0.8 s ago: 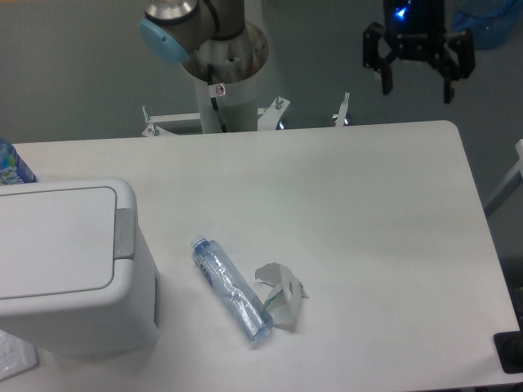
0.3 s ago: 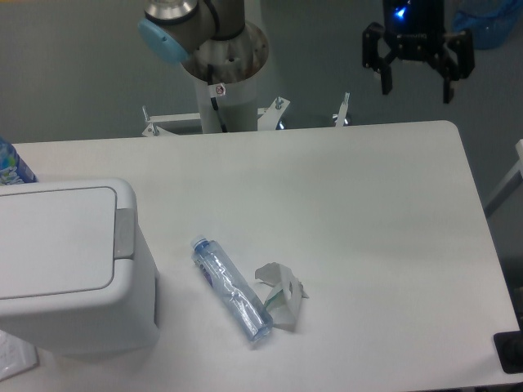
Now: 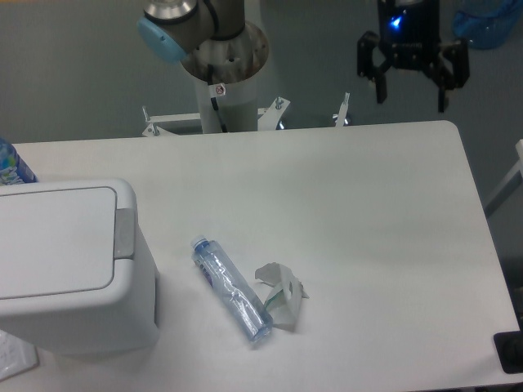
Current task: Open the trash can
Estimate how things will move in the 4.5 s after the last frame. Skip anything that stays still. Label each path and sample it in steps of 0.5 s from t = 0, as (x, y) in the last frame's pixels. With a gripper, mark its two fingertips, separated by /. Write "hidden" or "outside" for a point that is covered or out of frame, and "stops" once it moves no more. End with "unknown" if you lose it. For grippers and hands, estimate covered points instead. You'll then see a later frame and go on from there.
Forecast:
gripper: (443, 107)/(387, 99) (404, 155)/(341, 158) (333, 186)/(270, 184) (268, 225)/(204, 219) (231, 240)/(166, 233) (212, 243)/(147, 234) (198, 247)/(134, 237) (192, 250)/(128, 239) (192, 252)/(129, 242) (192, 250)/(126, 239)

